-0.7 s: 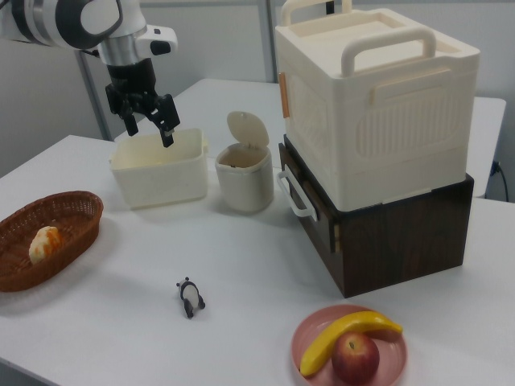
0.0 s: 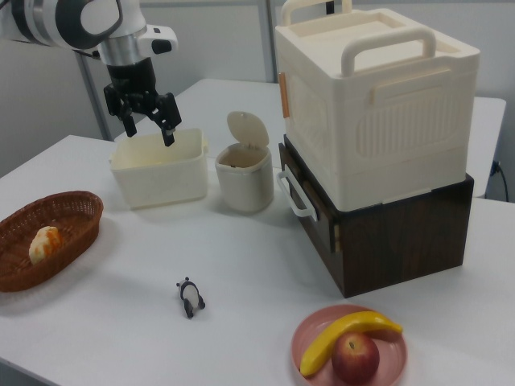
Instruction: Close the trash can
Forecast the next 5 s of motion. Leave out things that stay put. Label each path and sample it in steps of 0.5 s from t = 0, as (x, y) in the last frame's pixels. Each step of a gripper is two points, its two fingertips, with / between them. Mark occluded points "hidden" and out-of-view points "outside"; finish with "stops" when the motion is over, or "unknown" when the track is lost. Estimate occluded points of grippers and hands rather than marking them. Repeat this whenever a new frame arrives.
gripper: (171, 144)/(137, 136) (171, 142)/(145, 137) (168, 136)/(166, 136) (197, 130)/(197, 130) (215, 124)/(215, 124) (223, 104)/(223, 104) (240, 103)/(240, 103) (248, 101)/(248, 101) (256, 105)/(255, 105) (259, 105)/(259, 105) (251, 103)/(250, 103)

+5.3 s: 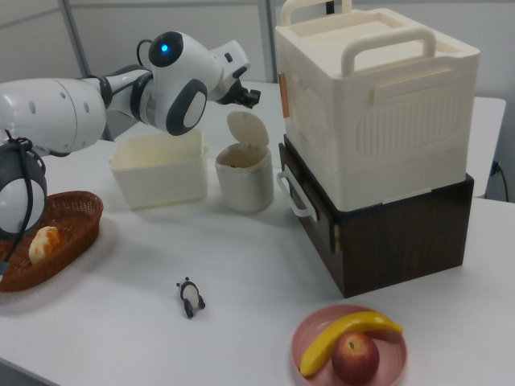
beige trash can lid: (248, 130) (247, 131) (247, 132) (245, 135) (243, 142) (243, 149) (243, 154) stops
gripper: (253, 106)/(253, 106) (258, 109)/(257, 109) (258, 115)/(258, 115) (251, 122)/(251, 122) (248, 135)/(247, 135) (246, 149)/(246, 149) (245, 158)/(245, 158) (244, 160)/(244, 160) (244, 156)/(244, 156) (207, 126)/(206, 126) (160, 151)/(143, 147)

